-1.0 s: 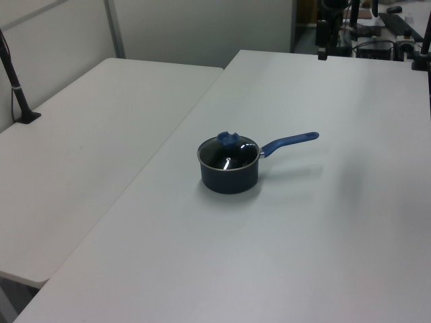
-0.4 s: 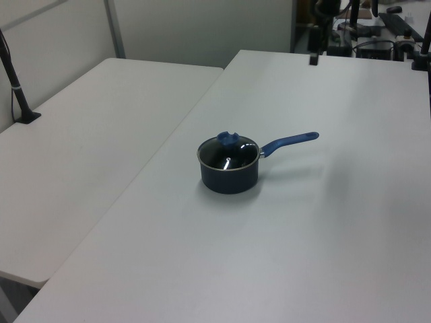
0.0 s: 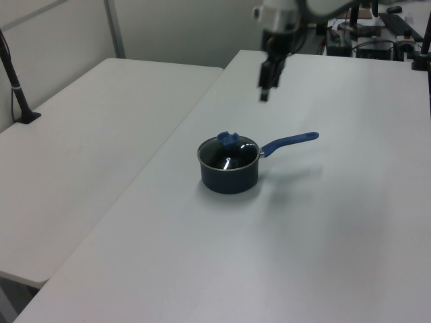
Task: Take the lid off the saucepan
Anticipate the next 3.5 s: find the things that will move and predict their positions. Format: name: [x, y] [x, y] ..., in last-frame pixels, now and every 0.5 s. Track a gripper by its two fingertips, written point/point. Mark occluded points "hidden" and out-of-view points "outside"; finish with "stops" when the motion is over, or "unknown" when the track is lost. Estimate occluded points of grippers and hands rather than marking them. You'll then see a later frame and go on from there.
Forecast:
glass lid with blue knob: [228, 151] [228, 151] [228, 151] [231, 132] [263, 115] [302, 125] [309, 140] [309, 142]
gripper: [274, 89]/[264, 102] [233, 126]/[223, 140] [232, 136]/[225, 148] [230, 131]/[223, 140] [265, 95]/[258, 103] [306, 114]/[303, 123] [313, 124]/[309, 138] [315, 75]/[308, 88]

